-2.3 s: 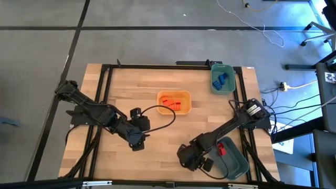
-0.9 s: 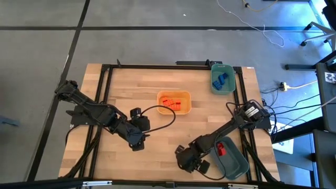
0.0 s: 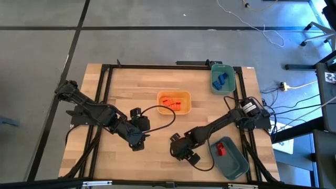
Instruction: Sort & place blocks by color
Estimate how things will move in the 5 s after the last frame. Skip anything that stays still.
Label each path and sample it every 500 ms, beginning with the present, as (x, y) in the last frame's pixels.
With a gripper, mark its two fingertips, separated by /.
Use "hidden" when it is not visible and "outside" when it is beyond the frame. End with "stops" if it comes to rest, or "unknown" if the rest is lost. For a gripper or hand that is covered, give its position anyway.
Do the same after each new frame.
robot's left gripper: (149, 126)/(150, 135) (149, 126)/(150, 135) (150, 126)/(150, 134) (150, 126)/(150, 134) (150, 126)/(150, 134) (150, 126)/(150, 134) (150, 126)/(150, 134) (150, 126)/(149, 135) (151, 123)/(150, 132) (153, 116)/(154, 124) (155, 113)/(156, 121)
robot's right gripper: (182, 155)/(178, 150) (180, 154)/(177, 149) (179, 152)/(176, 148) (180, 153)/(176, 147) (179, 154)/(175, 147) (180, 151)/(177, 147) (182, 147)/(179, 142) (201, 141)/(199, 136) (228, 145)/(229, 140) (233, 155)/(235, 151) (233, 158)/(237, 150)

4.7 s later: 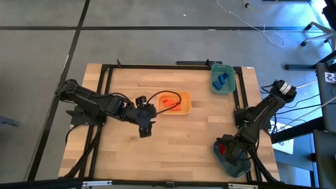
robot's left gripper: (154, 114)/(155, 122) (155, 113)/(156, 121) (155, 113)/(156, 121) (155, 113)/(156, 121) (155, 113)/(156, 122) (150, 112)/(150, 120) (127, 105)/(127, 115) (118, 103)/(119, 111) (116, 97)/(116, 105) (116, 96)/(117, 104) (117, 101)/(117, 109)
robot's right gripper: (235, 155)/(237, 151) (232, 159)/(236, 150) (213, 139)/(217, 129) (215, 136)/(219, 127) (218, 134)/(224, 126) (211, 132)/(214, 122) (223, 117)/(224, 105) (240, 110)/(236, 100) (240, 107)/(236, 98) (239, 106)/(235, 97) (236, 98)/(234, 90)

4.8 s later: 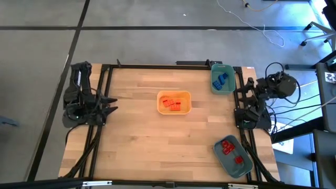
robot's left gripper: (117, 101)/(118, 108) (117, 99)/(117, 107) (115, 111)/(113, 119) (102, 127)/(95, 136) (119, 127)/(113, 136) (138, 115)/(135, 123) (140, 109)/(138, 117) (136, 109)/(134, 116) stops
robot's right gripper: (237, 100)/(235, 92) (235, 100)/(233, 91) (236, 118)/(229, 109) (232, 127)/(225, 117) (226, 127)/(221, 117) (213, 125)/(210, 115) (218, 117)/(216, 107) (213, 120)/(211, 111) stops

